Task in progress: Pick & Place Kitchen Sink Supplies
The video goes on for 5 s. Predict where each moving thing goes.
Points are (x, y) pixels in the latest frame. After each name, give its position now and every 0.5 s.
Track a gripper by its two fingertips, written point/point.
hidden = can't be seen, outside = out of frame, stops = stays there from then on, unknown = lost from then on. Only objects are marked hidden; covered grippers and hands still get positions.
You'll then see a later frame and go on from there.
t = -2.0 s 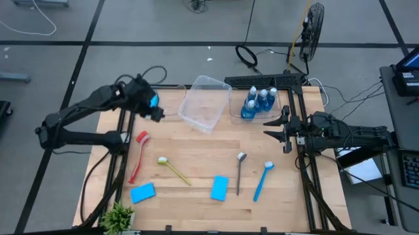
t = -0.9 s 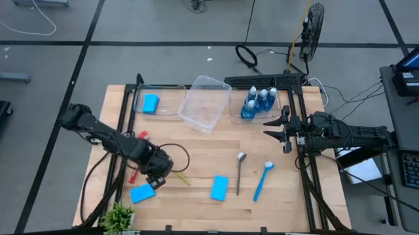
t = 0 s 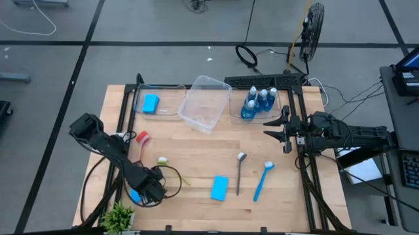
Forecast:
blue sponge: (142, 193) (141, 193) (141, 193) (143, 196) (145, 199) (155, 195) (169, 185) (189, 161) (195, 148) (196, 139) (198, 129)
robot's left gripper: (139, 181)/(142, 189) (142, 185)/(145, 192) (140, 184)/(143, 191) (141, 185)/(143, 192) (152, 191)/(152, 192) (161, 187)/(161, 187) (171, 179)/(171, 179) (191, 151)/(191, 152) (191, 137)/(191, 137) (181, 136)/(181, 136) (194, 121)/(194, 121)

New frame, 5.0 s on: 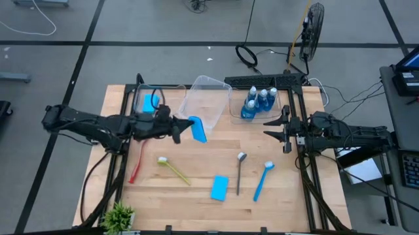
blue sponge: (198, 129) (186, 106) (174, 96) (164, 92) (163, 97) (162, 102) stops
robot's left gripper: (194, 121)/(194, 121) (181, 101)/(181, 101) (168, 89)/(168, 89) (159, 86)/(159, 86) (161, 90)/(161, 90) (158, 96)/(158, 96) (159, 96)/(159, 96) stops

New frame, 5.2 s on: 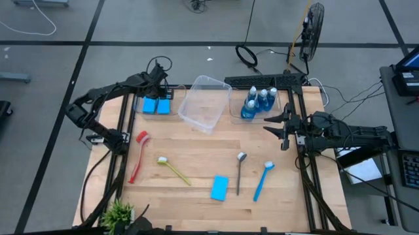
robot's left gripper: (158, 95)/(163, 96) (164, 82)/(172, 83) (184, 111)/(189, 114) (202, 150)/(207, 153) (211, 170)/(217, 173) (215, 173)/(223, 178) (213, 176)/(220, 181) (212, 183)/(220, 187) (214, 184)/(216, 186) (215, 183)/(215, 183) (220, 173)/(220, 173)

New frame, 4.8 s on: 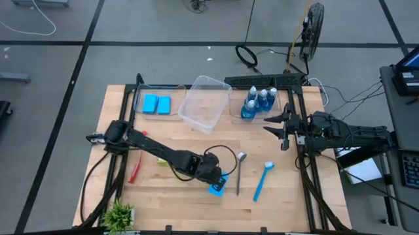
blue sponge: (219, 184) (227, 178) (222, 188) (207, 195) (227, 178) (198, 160) (183, 129) (167, 98) (160, 80) (164, 85) (168, 95)
robot's left gripper: (216, 177)/(216, 177) (228, 168)/(228, 168) (226, 177)/(226, 177) (212, 185)/(212, 185) (228, 167)/(228, 167) (197, 153)/(197, 153) (162, 126)/(162, 126) (148, 90)/(148, 90) (151, 75)/(151, 75) (160, 82)/(160, 82) (164, 91)/(164, 91)

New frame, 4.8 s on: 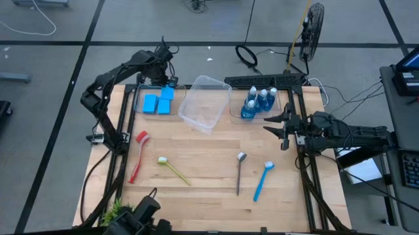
blue sponge: (168, 90) (167, 101) (165, 104) stops
robot's left gripper: (163, 86)/(163, 86) (164, 98)/(164, 98) (162, 101)/(162, 101) (160, 101)/(163, 101) (157, 92)/(165, 93) (164, 111)/(172, 114) (159, 135)/(168, 138) (146, 140)/(156, 143) (136, 150)/(146, 152) stops

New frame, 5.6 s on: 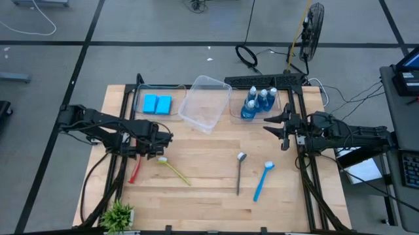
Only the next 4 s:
red dish brush: (139, 155) (139, 155) (139, 156) (138, 158) (137, 159) (136, 159) (141, 157) (149, 153) (147, 149)
robot's left gripper: (134, 160)/(145, 160) (130, 168)/(141, 167) (139, 170)/(149, 167) (133, 170)/(143, 168) (128, 171)/(138, 169) (136, 171)/(140, 171) (138, 170)/(142, 169) (151, 165)/(153, 165) (147, 162)/(150, 161)

